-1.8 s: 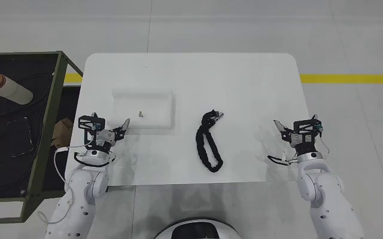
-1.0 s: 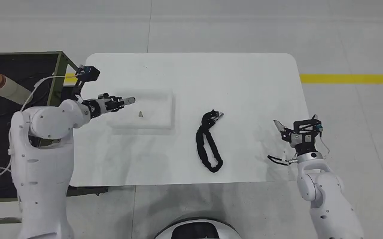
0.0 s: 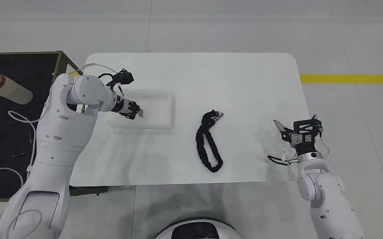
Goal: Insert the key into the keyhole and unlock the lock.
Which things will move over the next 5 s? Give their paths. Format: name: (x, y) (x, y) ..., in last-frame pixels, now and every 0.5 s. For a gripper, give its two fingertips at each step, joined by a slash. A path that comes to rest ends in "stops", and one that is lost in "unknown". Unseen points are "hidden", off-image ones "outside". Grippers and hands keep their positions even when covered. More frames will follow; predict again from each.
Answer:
small metal key: (141, 114) (140, 114) (137, 110) (134, 106) (134, 106) (137, 100) (137, 94) (136, 91) stops
white foam block: (142, 110) (142, 109) (138, 105) (134, 102) (136, 106) stops
robot's left gripper: (136, 114)/(144, 114) (139, 113)/(145, 113) (137, 109)/(137, 109) (134, 104)/(134, 104) (132, 107)/(133, 107) (135, 97)/(136, 97) (132, 82)/(132, 82) (133, 89)/(133, 89) stops
robot's right gripper: (273, 123)/(312, 117) (273, 123)/(312, 117) (273, 123)/(312, 117) (273, 123)/(312, 117) (273, 123)/(312, 117) (273, 123)/(312, 117) (273, 123)/(312, 117) (273, 123)/(312, 117) (272, 123)/(312, 117) (214, 129)/(243, 118) (202, 141)/(224, 132)

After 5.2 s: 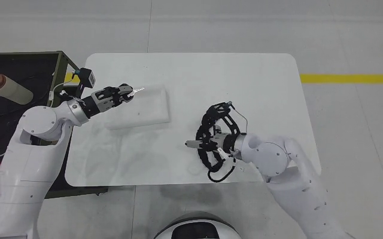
black sleeved chain lock: (209, 140) (209, 140) (215, 137) (223, 133) (221, 132) (218, 131) (220, 131) (221, 128) (215, 126) (220, 143) (222, 138)
robot's right gripper: (187, 146)/(213, 133) (195, 135)/(214, 128) (219, 127)/(219, 127) (231, 123)/(238, 125) (213, 124)/(238, 134) (196, 106)/(219, 127) (205, 104)/(227, 123) (209, 106)/(226, 120) (211, 116)/(211, 116) (218, 127)/(218, 127) (224, 129)/(224, 129)

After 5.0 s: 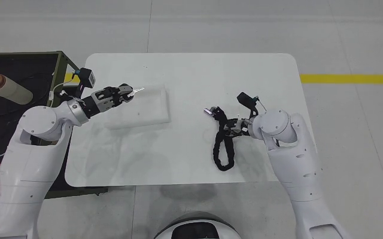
small metal key: (136, 91) (136, 91) (136, 91) (136, 91) (136, 91) (136, 91) (136, 91) (136, 91) (136, 91) (143, 96) (150, 102)
black sleeved chain lock: (222, 138) (222, 138) (222, 138) (222, 138) (222, 138) (223, 139) (223, 139) (221, 140) (205, 124) (201, 118) (201, 118)
robot's left gripper: (133, 89)/(133, 89) (133, 89)/(133, 89) (133, 89)/(133, 89) (133, 89)/(133, 89) (133, 89)/(133, 89) (133, 89)/(133, 89) (133, 89)/(133, 89) (133, 89)/(133, 89) (133, 89)/(133, 89) (133, 89)/(133, 89) (150, 100)/(150, 100)
robot's right gripper: (224, 129)/(224, 129) (214, 125)/(239, 134) (206, 140)/(236, 127) (203, 136)/(231, 118) (207, 132)/(225, 113) (212, 127)/(223, 117) (218, 122)/(218, 122) (210, 121)/(211, 120) (202, 110)/(202, 110) (199, 102)/(199, 102) (208, 101)/(208, 102)

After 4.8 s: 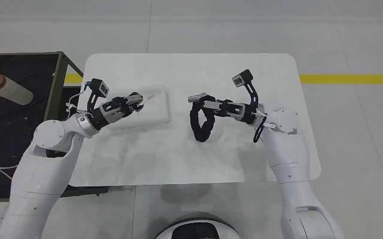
small metal key: (147, 100) (154, 105) (161, 110) (168, 115) (168, 115) (168, 115) (166, 113) (163, 110) (162, 106) (163, 103) (167, 106)
black sleeved chain lock: (202, 117) (200, 120) (199, 123) (198, 127) (197, 127) (195, 127) (195, 126) (196, 123) (197, 120) (197, 120) (193, 125)
robot's left gripper: (143, 97)/(143, 97) (155, 102)/(155, 102) (160, 110)/(160, 110) (164, 113)/(164, 113) (166, 114)/(166, 114) (165, 112)/(165, 112) (164, 110)/(164, 110) (163, 106)/(163, 105) (156, 101)/(156, 101) (159, 100)/(159, 100) (163, 102)/(163, 102)
robot's right gripper: (203, 106)/(202, 106) (208, 100)/(207, 100) (197, 113)/(197, 114) (195, 117)/(194, 118) (194, 118)/(194, 118) (192, 118)/(191, 118) (191, 117)/(191, 117) (192, 114)/(191, 114) (198, 108)/(197, 109) (196, 110)/(195, 110) (193, 112)/(192, 113)

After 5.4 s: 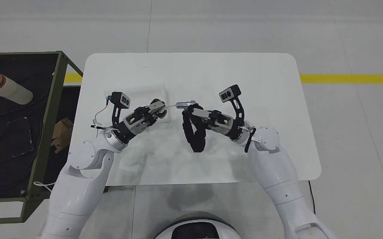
small metal key: (168, 107) (168, 108) (169, 111) (169, 113) (167, 110) (166, 108) (159, 104) (145, 95) (130, 87) (132, 79) (137, 85)
black sleeved chain lock: (193, 124) (194, 124) (196, 127) (198, 128) (201, 126) (204, 124) (204, 123) (202, 124) (200, 124) (198, 127) (204, 126)
robot's left gripper: (165, 103)/(165, 103) (165, 105)/(165, 105) (166, 109)/(166, 109) (167, 110)/(167, 110) (168, 110)/(168, 110) (168, 110)/(168, 109) (162, 106)/(162, 106) (140, 103)/(139, 103) (127, 88)/(127, 88) (136, 87)/(136, 87) (129, 76)/(130, 77)
robot's right gripper: (191, 113)/(191, 114) (192, 113)/(191, 113) (195, 117)/(194, 117) (194, 118)/(193, 118) (193, 118)/(193, 118) (195, 116)/(195, 116) (203, 110)/(202, 111) (205, 104)/(205, 104) (197, 113)/(196, 113) (194, 116)/(194, 116) (204, 116)/(203, 116)

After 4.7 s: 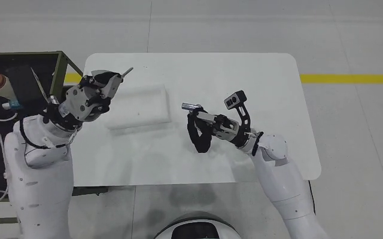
small metal key: (126, 73) (144, 93) (157, 122) (159, 125) (158, 126) (160, 128) (159, 127) (160, 128) (160, 129) (160, 131) (160, 133)
black sleeved chain lock: (199, 127) (207, 125) (202, 137) (200, 138) (193, 144) (190, 146) (191, 143) (189, 145) (188, 146) stops
robot's left gripper: (123, 76)/(123, 76) (143, 97)/(144, 98) (156, 129)/(156, 129) (158, 132)/(158, 133) (157, 134)/(157, 134) (158, 135)/(158, 135) (158, 134)/(158, 134) (159, 135)/(159, 135) (159, 137)/(159, 137) (159, 140)/(159, 140) (160, 141)/(160, 141)
robot's right gripper: (196, 116)/(196, 117) (205, 115)/(205, 116) (202, 124)/(201, 124) (196, 131)/(195, 131) (189, 136)/(189, 136) (186, 137)/(186, 138) (185, 138)/(184, 138) (184, 138)/(184, 139) (184, 138)/(183, 139) (183, 141)/(182, 141) (181, 143)/(181, 143)

